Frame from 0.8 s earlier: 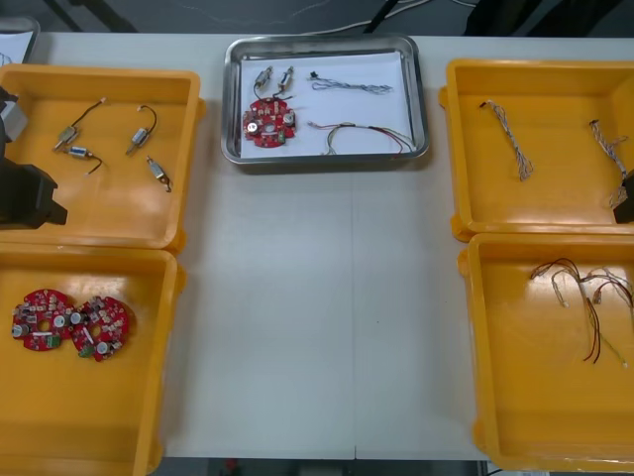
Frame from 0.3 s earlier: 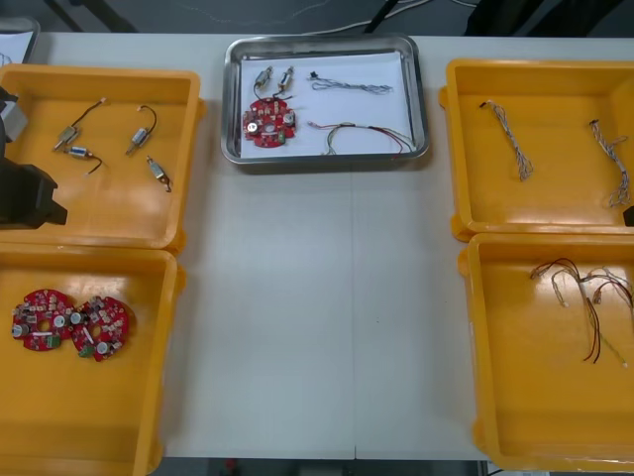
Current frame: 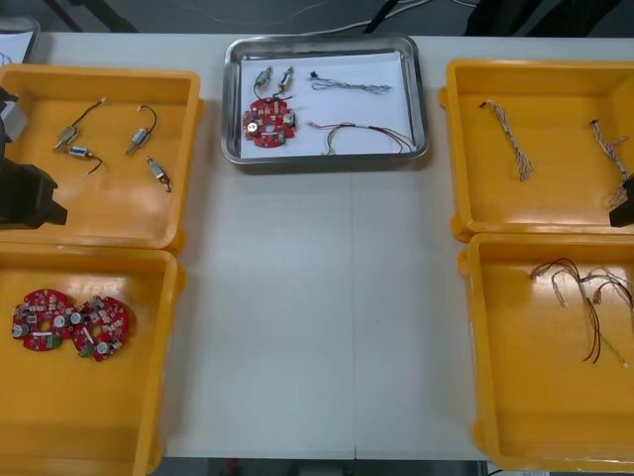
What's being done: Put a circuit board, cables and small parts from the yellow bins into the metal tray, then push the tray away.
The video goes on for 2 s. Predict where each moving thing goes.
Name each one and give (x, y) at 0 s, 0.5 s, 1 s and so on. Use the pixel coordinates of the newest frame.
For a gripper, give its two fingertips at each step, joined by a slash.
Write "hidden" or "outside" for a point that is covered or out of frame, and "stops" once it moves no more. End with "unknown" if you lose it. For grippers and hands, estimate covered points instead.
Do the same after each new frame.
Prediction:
robot's right gripper: (613, 223)/outside (611, 226)/outside (609, 237)/outside (603, 239)/outside (603, 239)/outside

